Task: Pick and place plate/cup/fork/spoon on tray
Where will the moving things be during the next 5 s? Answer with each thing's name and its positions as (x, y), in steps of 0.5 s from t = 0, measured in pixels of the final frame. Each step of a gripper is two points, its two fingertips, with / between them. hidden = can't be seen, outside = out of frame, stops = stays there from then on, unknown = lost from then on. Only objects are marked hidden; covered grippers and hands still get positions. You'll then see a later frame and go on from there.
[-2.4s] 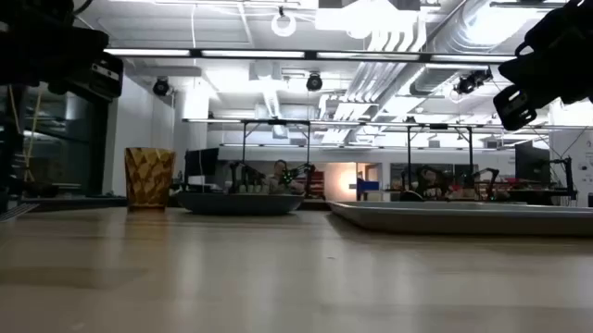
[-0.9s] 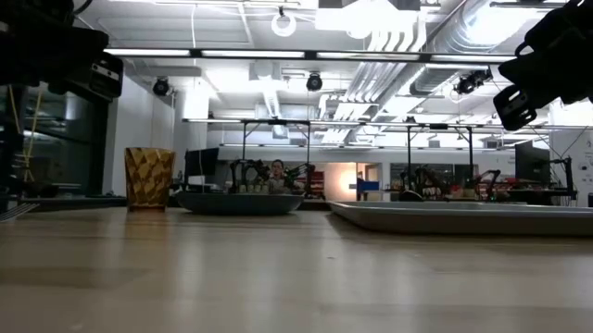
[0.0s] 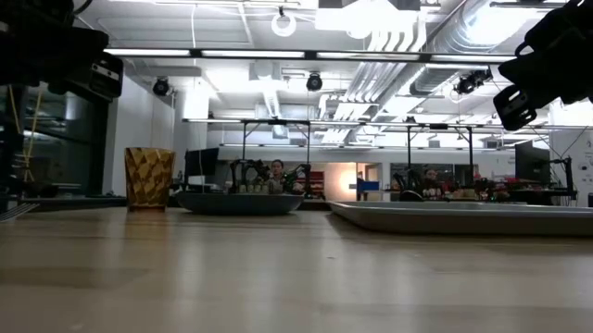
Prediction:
dark blue plate: (239, 203) (239, 203) (239, 203) (239, 203) (239, 203) (239, 203) (245, 197) (259, 180) (273, 164) (317, 133) (388, 153)
robot's left gripper: (103, 40)/(102, 40) (103, 40)/(103, 40) (103, 40)/(103, 40) (134, 13)/(134, 12) outside (244, 57)/(245, 56) (236, 158)/(250, 148) (237, 204)/(247, 203) (255, 202)/(256, 202) (336, 92)/(336, 92) (408, 135)/(408, 135)

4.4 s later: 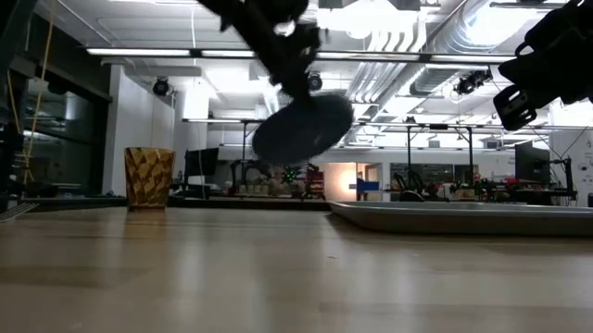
dark blue plate: (303, 129) (373, 149) (439, 170) (444, 179) (449, 187) (449, 195) (449, 203) stops
robot's left gripper: (320, 107)/(321, 107) (397, 121)/(397, 121) (440, 168)/(440, 168) (444, 165)/(445, 166) (430, 170)/(437, 175) (399, 148)/(405, 149) (338, 51)/(345, 28) (255, 25)/outside (191, 35)/(197, 14) (188, 35)/(192, 15) (174, 109)/(185, 100)
robot's right gripper: (502, 72)/(502, 72) (502, 72)/(502, 72) (502, 72)/(502, 72) (502, 72)/(502, 72) (502, 72)/(502, 72) (502, 72)/(502, 72) (502, 74)/(502, 74) (491, 66)/(491, 66) outside (395, 21)/(395, 21) (385, 69)/(396, 85)

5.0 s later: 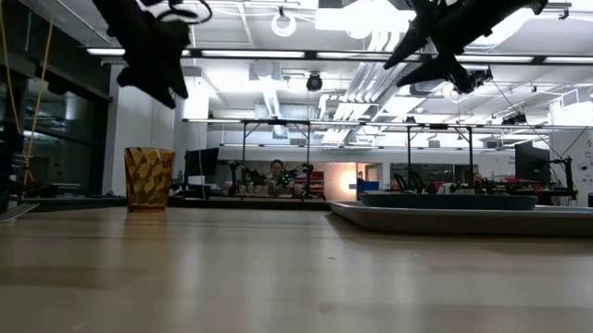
amber faceted cup: (149, 178) (149, 178) (150, 178) (205, 153) (290, 127) (337, 159) (341, 175) (349, 177) (357, 178) stops
robot's left gripper: (174, 109)/(185, 100) (141, 145)/(155, 146) (144, 165)/(155, 168) (214, 146)/(214, 146) (309, 111)/(309, 111) (350, 155)/(350, 155) (350, 165)/(352, 165) (356, 161)/(361, 161) (355, 159)/(364, 159) (354, 136)/(363, 133) (323, 58)/(331, 47)
robot's right gripper: (385, 69)/(396, 85) (396, 90)/(411, 106) (396, 89)/(409, 106) (398, 69)/(409, 90) (385, 35)/(393, 60) (382, 24)/(389, 50) (382, 25)/(389, 50) (382, 25)/(389, 51) (382, 25)/(389, 50) (382, 25)/(389, 50) (379, 16)/(386, 41)

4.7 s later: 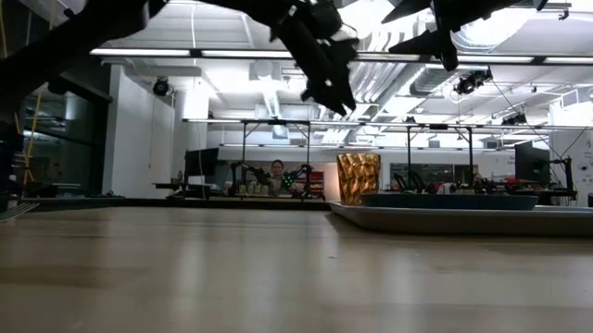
robot's left gripper: (345, 113)/(354, 108) (316, 21)/(322, 7) outside outside stops
robot's right gripper: (381, 23)/(389, 49) (379, 14)/(385, 39) (379, 8)/(383, 35) (378, 3)/(382, 31) outside outside/(584, 49) outside outside outside outside outside

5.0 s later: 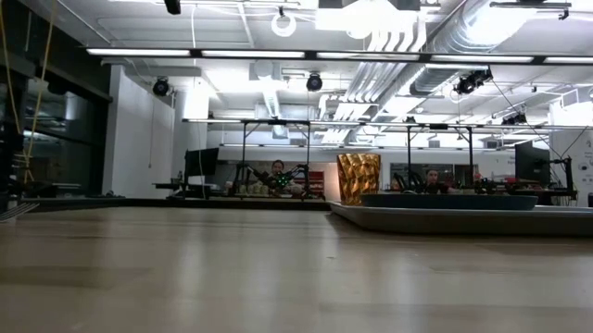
metal spoon with orange handle: hidden hidden hidden (197, 234) (197, 234) (198, 235) (198, 235) (198, 235) (197, 234) (196, 233) (195, 102)
robot's left gripper: outside outside (256, 19)/(251, 3) (233, 40)/(227, 24) (229, 39)/(223, 21) (219, 53)/(215, 25) (201, 56)/(206, 18) (201, 194)/(221, 187) (189, 241)/(208, 241) (178, 244)/(179, 245) (176, 111)/(176, 111)
robot's right gripper: outside outside (454, 64)/(454, 66) (425, 67)/(425, 68) (405, 55)/(405, 56) (399, 48)/(399, 49) (547, 70)/(546, 71) (568, 56)/(568, 57) (548, 58)/(547, 59) (533, 59)/(532, 60) (497, 52)/(496, 56)

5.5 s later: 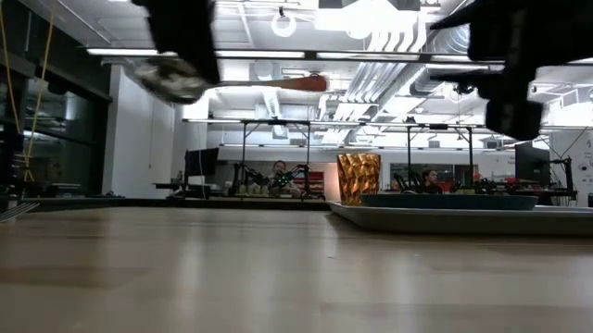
metal spoon with orange handle: (215, 82) (253, 67) (291, 52) (301, 48) (308, 45) (308, 45) (365, 112) (448, 129) (469, 177) (473, 202) (478, 210)
robot's left gripper: (219, 85)/(219, 85) (256, 56)/(256, 56) (281, 55)/(281, 55) (295, 48)/(295, 48) (297, 48)/(297, 48) (298, 47)/(298, 47) (309, 31)/(311, 20) outside outside outside outside
robot's right gripper: (431, 32)/(430, 76) (399, 15)/(392, 53) (411, 10)/(398, 52) (396, 23)/(386, 61) (391, 31)/(386, 51) (386, 43)/(385, 47) (437, 87)/(437, 88) (534, 92)/(534, 92) (525, 165)/(525, 165) (523, 187)/(524, 188) (530, 201)/(541, 210)

